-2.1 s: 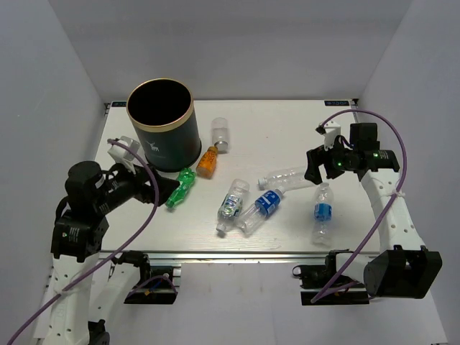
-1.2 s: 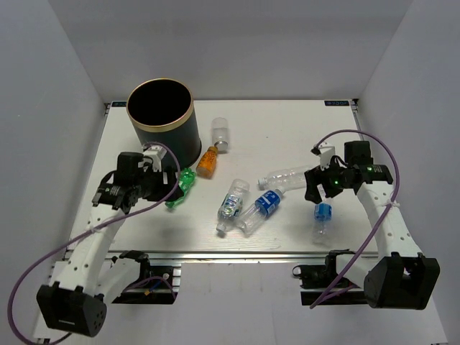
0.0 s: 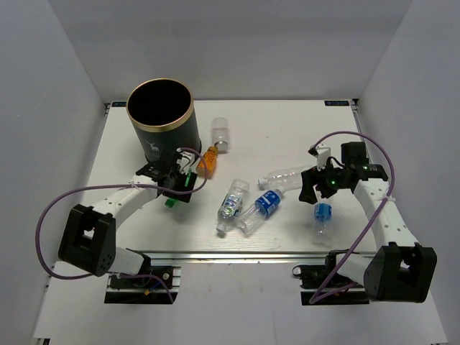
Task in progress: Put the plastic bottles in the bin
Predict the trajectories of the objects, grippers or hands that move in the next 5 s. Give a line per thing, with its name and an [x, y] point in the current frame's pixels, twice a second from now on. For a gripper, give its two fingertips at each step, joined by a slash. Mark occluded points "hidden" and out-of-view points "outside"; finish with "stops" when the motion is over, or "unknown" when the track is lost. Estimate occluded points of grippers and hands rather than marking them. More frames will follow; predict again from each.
green plastic bottle: [181, 188] [189, 172] [197, 155] [196, 86] [178, 94] hidden hidden hidden hidden hidden hidden
clear bottle with green and white label: [232, 206] [232, 206] [232, 206] [232, 206] [232, 206] [232, 206] [232, 206] [230, 201] [220, 187] [205, 126] [184, 98]
robot's left gripper: [169, 192]/[188, 198] [168, 189]/[186, 195] [183, 180]/[197, 187] [187, 83]/[205, 86] [159, 96]/[176, 94] [148, 104]/[174, 100] [133, 125]/[162, 121] [130, 143]/[159, 138] [149, 160]/[175, 161] [155, 176]/[177, 182] [159, 183]/[180, 189]
robot's right gripper: [300, 198]/[316, 189] [298, 199]/[314, 190] [302, 198]/[303, 197] [293, 200]/[297, 186] [286, 190]/[289, 170] [270, 197]/[263, 173] [246, 195]/[231, 178] [242, 208]/[224, 198] [236, 202]/[223, 192] [215, 131]/[214, 113] [183, 82]/[191, 63]

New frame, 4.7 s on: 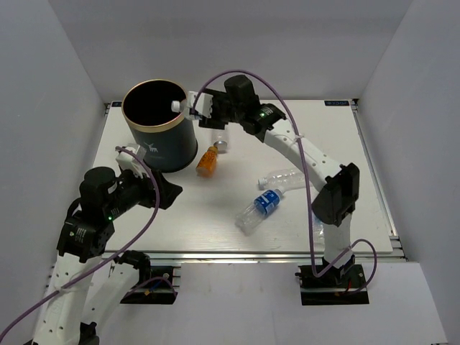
clear bottle with green and white label: [200, 110] [172, 88] [158, 103] [161, 122] [163, 123] [163, 123] [163, 123] hidden hidden hidden hidden
clear bottle with dark blue label: [259, 209] [257, 207] [256, 206] [257, 206] [257, 205] [257, 205] [260, 199] [231, 134] [169, 78] hidden [165, 121]
robot's left gripper: [160, 181]/[181, 187] [163, 187]/[183, 193] [167, 188]/[187, 194] [186, 179]/[202, 186] [228, 195]/[241, 207] [238, 194]/[254, 209] [245, 208]/[254, 219] [242, 142]/[257, 151] [166, 98]/[183, 95] [138, 104]/[161, 96] [157, 97]/[183, 93]
robot's right gripper: [205, 118]/[207, 100] [170, 80]/[179, 62] [152, 107]/[163, 84] [195, 64]/[197, 62] [284, 124]/[304, 110] [298, 158]/[317, 145] [302, 161]/[319, 151] [298, 171]/[312, 156] [295, 172]/[303, 153] [297, 180]/[303, 160] [292, 193]/[292, 173]

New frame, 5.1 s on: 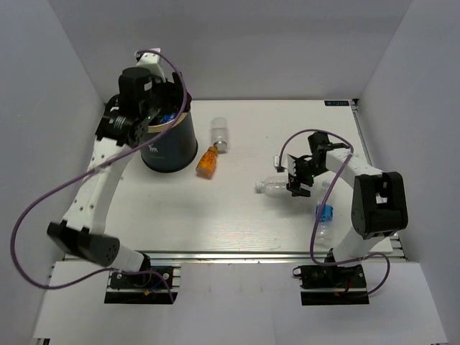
clear unlabelled bottle: [284, 186] [278, 185] [264, 160] [219, 79] [171, 77] [153, 83] [164, 99] [168, 107] stops
robot's left gripper: [162, 99]/[188, 97] [158, 128]/[183, 129] [156, 135]/[182, 135] [136, 128]/[163, 127] [128, 131]/[155, 128] [142, 137]/[168, 137] [163, 140]/[186, 145] [200, 150]/[219, 156] [197, 160]/[218, 167] [198, 161]/[218, 167] [202, 168]/[216, 172]
robot's right gripper: [292, 195]/[291, 175] [288, 194]/[286, 179] [282, 186]/[281, 177] [223, 93]/[226, 79] [166, 88]/[171, 77] [146, 96]/[157, 74] [169, 82]/[183, 63] [273, 66]/[278, 62] [292, 137]/[309, 127] [298, 147]/[315, 139] [301, 161]/[320, 154]

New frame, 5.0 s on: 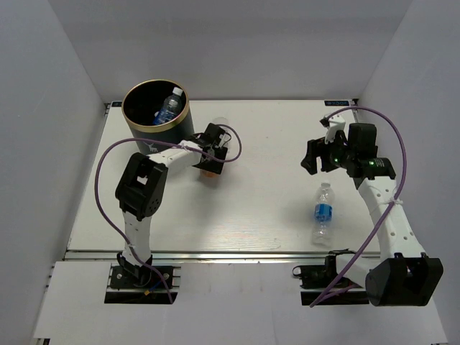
small orange bottle: [212, 161] [229, 117] hidden [149, 121] hidden hidden hidden hidden hidden hidden hidden
clear bottle with light blue label: [323, 214] [323, 214] [323, 214] [323, 214] [323, 214] [326, 216] [307, 168] [250, 84] [192, 68] [171, 90] [166, 108]
short clear bottle with silver cap: [221, 134] [232, 134] [249, 132] [267, 131] [269, 131] [251, 131] [239, 132] [240, 132] [256, 132] [264, 131] [262, 131]
robot's left gripper: [203, 168]/[217, 172] [212, 105]/[229, 109] [152, 89]/[170, 84] [143, 101]/[167, 94] [178, 80]/[203, 78] [206, 99]/[228, 102] [193, 107]/[217, 112] [158, 101]/[186, 106] [150, 111]/[178, 113] [149, 117]/[177, 118] [153, 117]/[180, 118]
robot's right gripper: [302, 163]/[320, 156] [308, 185]/[311, 183] [309, 193]/[325, 188] [311, 201]/[331, 195] [320, 208]/[342, 203] [316, 219]/[336, 217] [306, 161]/[314, 158] [234, 92]/[237, 86] [180, 72]/[185, 62] [154, 98]/[160, 88] [157, 95]/[168, 77]

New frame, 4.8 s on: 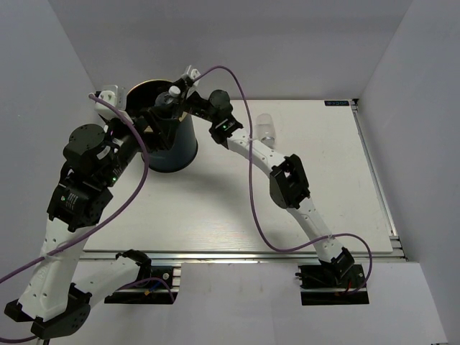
short clear bottle with silver cap: [265, 131] [257, 131] [249, 132] [243, 132] [247, 129] [248, 126] [246, 124] hidden hidden hidden hidden
robot's left gripper: [150, 118]/[177, 119] [172, 109]/[197, 112] [233, 121]/[252, 121] [234, 134]/[256, 131] [236, 140]/[256, 138] [248, 118]/[269, 117] [239, 111]/[260, 112] [235, 128]/[255, 130] [239, 130]/[253, 132] stops
robot's right gripper: [149, 106]/[159, 88] [192, 50]/[207, 32] [296, 84]/[318, 77] [330, 130]/[353, 128] [324, 144]/[344, 145] [321, 148]/[341, 149] [320, 152]/[339, 153] [321, 155]/[339, 156] [321, 156]/[339, 157] [321, 157]/[338, 158] [319, 161]/[335, 162]

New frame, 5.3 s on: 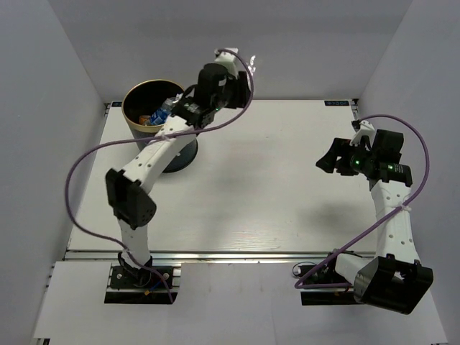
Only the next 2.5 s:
short clear bottle with silver cap: [244, 75] [162, 80] [157, 94] [159, 103] [160, 108] [162, 110]
robot's left gripper: [235, 93]/[250, 94] [159, 108]/[176, 101] [155, 118]/[170, 111] [138, 115]/[152, 106] [139, 119]/[161, 106] [156, 104]/[181, 99]
robot's right gripper: [317, 163]/[332, 164] [314, 166]/[328, 167] [312, 168]/[325, 168] [310, 173]/[323, 174] [308, 173]/[324, 174] [308, 170]/[326, 167]

